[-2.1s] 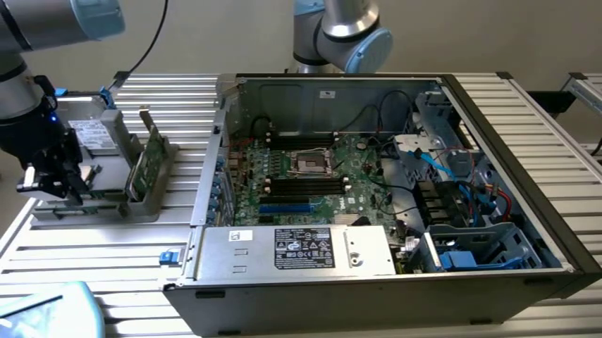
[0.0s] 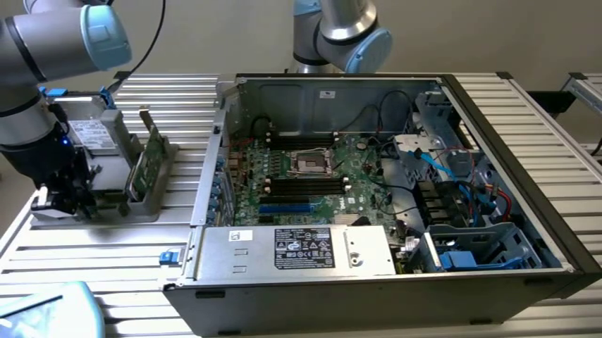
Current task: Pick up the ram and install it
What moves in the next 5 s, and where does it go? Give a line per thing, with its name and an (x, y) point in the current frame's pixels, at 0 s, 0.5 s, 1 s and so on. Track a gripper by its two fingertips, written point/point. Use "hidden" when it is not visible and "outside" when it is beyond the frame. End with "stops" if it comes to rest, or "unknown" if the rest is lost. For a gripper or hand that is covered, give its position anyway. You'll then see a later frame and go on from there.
green RAM stick: (79, 210) (79, 210) (79, 210) (79, 210) (79, 211) (79, 211) (79, 211) (79, 211) (79, 211) (75, 204) (71, 196)
gripper: (87, 205)/(82, 218) (88, 206)/(83, 218) (88, 206)/(82, 218) (88, 206)/(82, 218) (86, 210)/(84, 215) (85, 211)/(85, 213) (85, 211)/(85, 213) (85, 211)/(85, 213) (86, 211)/(85, 213) (82, 205)/(81, 207) (77, 198)/(76, 200)

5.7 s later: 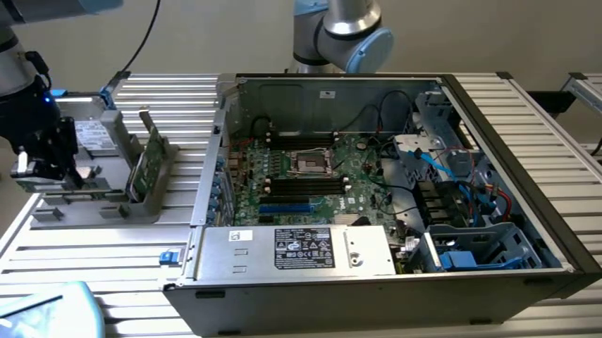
green RAM stick: (66, 185) (70, 174) (78, 164) (87, 153) (97, 143) (110, 133) (122, 123) (135, 114) (152, 110) (169, 107) (186, 105)
gripper: (74, 185)/(73, 187) (80, 176)/(79, 177) (89, 165)/(88, 167) (98, 154)/(97, 156) (109, 143)/(108, 145) (120, 132)/(119, 134) (134, 123)/(133, 125) (148, 115)/(148, 117) (164, 109)/(164, 111) (182, 107)/(182, 109) (199, 105)/(199, 107)

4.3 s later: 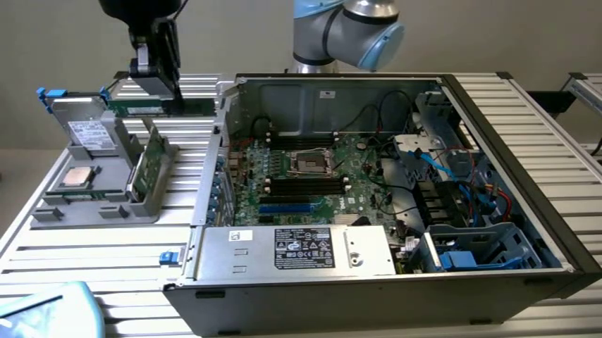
green RAM stick: (162, 108) (179, 106) (196, 104) (214, 102) (232, 101) (250, 101) (267, 102) (281, 105) (294, 110) (300, 115) (304, 120)
gripper: (175, 108)/(175, 110) (192, 106)/(192, 107) (209, 104)/(209, 106) (227, 102)/(227, 104) (244, 102)/(244, 103) (261, 101)/(261, 103) (277, 102)/(278, 104) (294, 104)/(294, 106) (304, 109)/(305, 111) (309, 114)/(310, 116) (313, 119)/(314, 121)

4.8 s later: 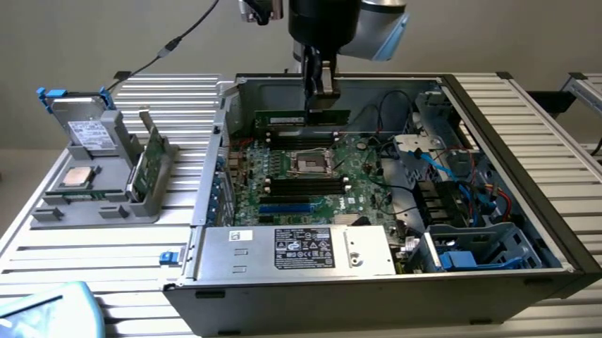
green RAM stick: (303, 118) (305, 123) (307, 128) (307, 132) (308, 137) (308, 141) (309, 145) (309, 150) (309, 154) (309, 158) (309, 160)
gripper: (312, 117)/(312, 119) (316, 122)/(316, 124) (316, 127)/(317, 129) (317, 132)/(317, 133) (317, 136)/(317, 138) (317, 141)/(318, 142) (318, 145)/(318, 147) (318, 149)/(318, 151) (318, 153)/(318, 155) (318, 157)/(318, 159) (318, 160)/(318, 161)

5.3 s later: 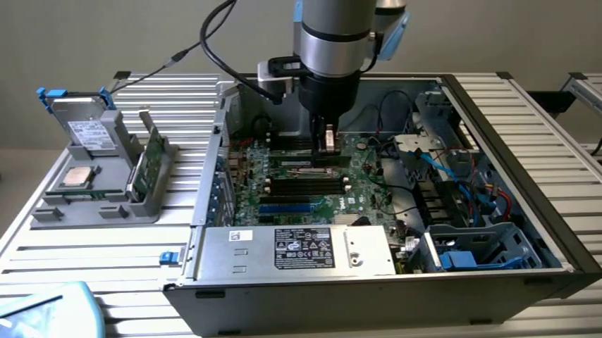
green RAM stick: (309, 161) (309, 164) (309, 167) (309, 170) (308, 172) (308, 173) (307, 175) (307, 177) stops
gripper: (318, 161)/(318, 163) (318, 164)/(318, 166) (317, 167)/(317, 168) (316, 169)/(317, 171) (316, 171)/(316, 173) (316, 172)/(316, 174) (316, 174)/(316, 176) (316, 177)/(316, 179) stops

